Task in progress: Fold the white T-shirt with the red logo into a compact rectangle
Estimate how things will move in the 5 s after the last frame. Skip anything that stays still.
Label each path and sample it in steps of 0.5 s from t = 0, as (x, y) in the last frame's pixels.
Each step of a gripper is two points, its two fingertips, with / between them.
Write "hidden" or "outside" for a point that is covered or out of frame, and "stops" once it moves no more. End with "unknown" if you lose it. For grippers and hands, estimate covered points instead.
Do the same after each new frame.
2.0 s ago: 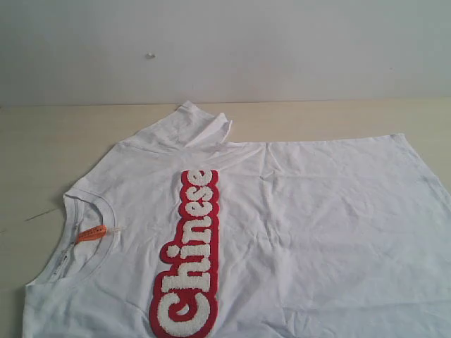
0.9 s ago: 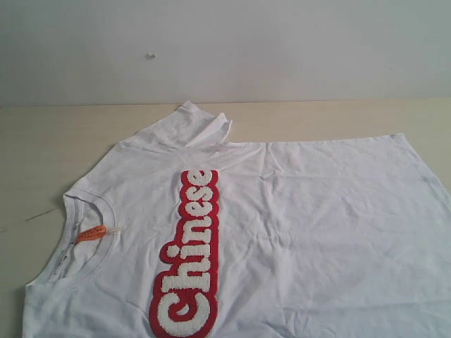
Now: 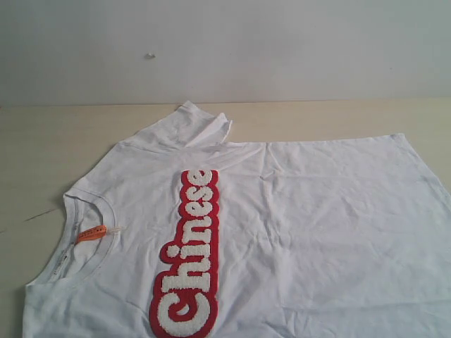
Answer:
robot's left gripper: outside outside outside outside outside (78, 94)/(78, 95) (91, 175)/(91, 176) (98, 153)/(79, 220) (114, 148)/(103, 225) (80, 160)/(62, 227) (85, 180)/(60, 241)
robot's right gripper: outside outside outside outside outside (425, 81)/(425, 81) (407, 144)/(407, 138) (432, 238)/(411, 160) (448, 273)/(419, 196) (436, 277)/(403, 207) (431, 260)/(404, 196)

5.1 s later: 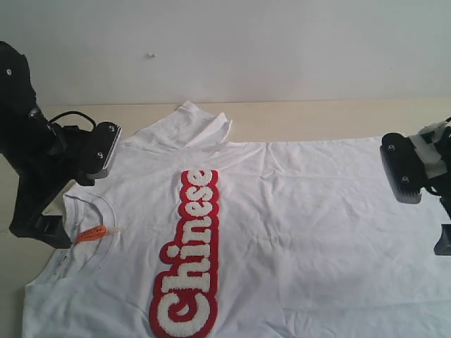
white T-shirt with red logo: (252, 238) (252, 238) (252, 238) (252, 238) (252, 237) (253, 236) (250, 235) (245, 235) (229, 229) (216, 214) (206, 190)
robot's left gripper: (92, 186)/(68, 247) (99, 212)/(73, 266) (105, 214)/(80, 268) (107, 223)/(82, 275) (110, 217)/(91, 269) (119, 217)/(112, 265) (104, 214)/(100, 263) (89, 217)/(85, 261) (78, 234)/(78, 237) (49, 157)/(49, 160) outside
robot's right gripper: (436, 251)/(413, 188) (437, 257)/(414, 202) outside/(436, 211) (445, 267)/(429, 215) (434, 264)/(423, 213) (440, 266)/(430, 215) (445, 266)/(434, 214) (440, 264)/(432, 215) (434, 234)/(433, 232) outside outside

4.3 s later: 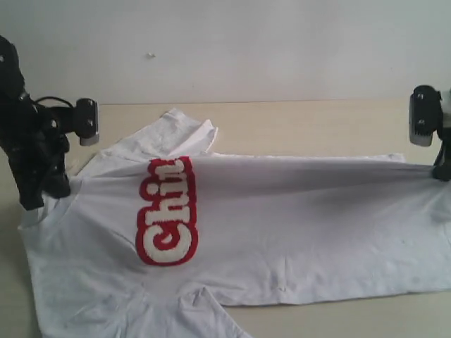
white T-shirt with red logo: (220, 224) (210, 200) (200, 175) (197, 182) (204, 236) (218, 303) (215, 275) (208, 262) (201, 243) stops
robot's left gripper: (63, 191)/(62, 194) outside outside outside outside outside outside (49, 187)/(50, 189) (51, 181)/(52, 183) (58, 181)/(59, 183) (59, 169)/(61, 171)
robot's right gripper: (442, 174)/(442, 171) outside outside outside outside outside (448, 221)/(448, 217) (407, 204)/(408, 200) (393, 190)/(395, 186) (385, 199)/(397, 168) (384, 200)/(398, 169)

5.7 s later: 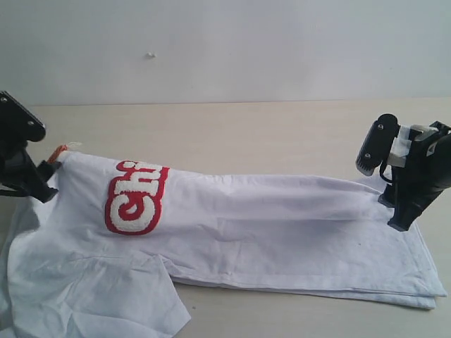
white T-shirt with red logo: (197, 242) (197, 242) (197, 242) (197, 242) (198, 241) (200, 241) (211, 239) (219, 235) (221, 231) stops
robot's left gripper: (24, 138)/(57, 166) outside/(4, 150) outside outside/(14, 313) outside/(33, 332) outside (91, 321)/(92, 318) (77, 201)/(83, 184) (50, 166)/(62, 145) outside/(11, 203) outside/(25, 229)
robot's right gripper: (385, 204)/(399, 173) (384, 205)/(400, 176) (385, 203)/(390, 199) (383, 184)/(387, 181) (380, 179)/(385, 176) (380, 179)/(385, 177) (380, 179)/(385, 177) (380, 180)/(385, 177) (379, 181)/(384, 179) stops

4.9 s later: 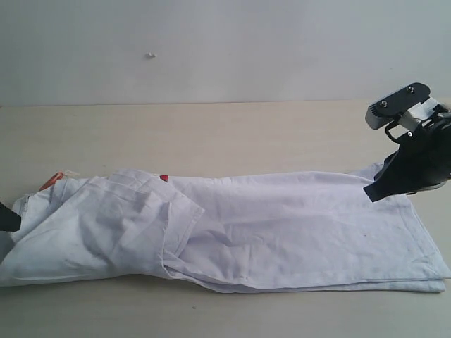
robot's left gripper: outside/(21, 225) (16, 246)/(43, 224) (49, 248)/(72, 228) (38, 226)/(53, 202) outside/(12, 201) (2, 237)/(27, 210) (35, 244)/(51, 215) (57, 244)/(59, 242) (46, 214)/(48, 213) outside/(3, 209) (44, 188)/(44, 188)

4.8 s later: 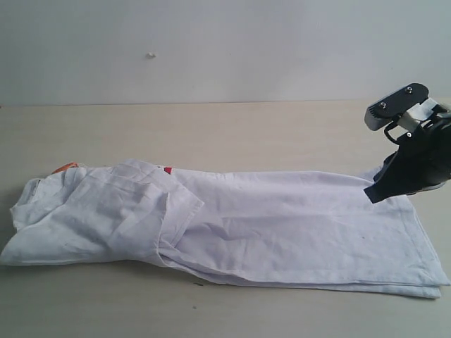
white T-shirt with red logo: (224, 225) (224, 225) (218, 227) (213, 227) (213, 227) (211, 227) (205, 227) (190, 224) (219, 212) (251, 234) (258, 241)
robot's left gripper: outside (85, 237)/(85, 236) (38, 267)/(38, 267) outside/(8, 193) outside (42, 219)/(56, 202) (59, 236)/(61, 235) (7, 190)/(10, 188) (135, 109)/(136, 104) (281, 188)/(301, 172) (278, 181)/(302, 148)
robot's right gripper: (378, 185)/(382, 182) (377, 184)/(381, 181) (376, 183)/(380, 180) (376, 183)/(380, 180) (376, 183)/(380, 180) (376, 183)/(380, 180) (376, 183)/(380, 180) (374, 182)/(379, 180) (373, 187)/(377, 185) (377, 161)/(382, 158) (373, 170)/(378, 167)

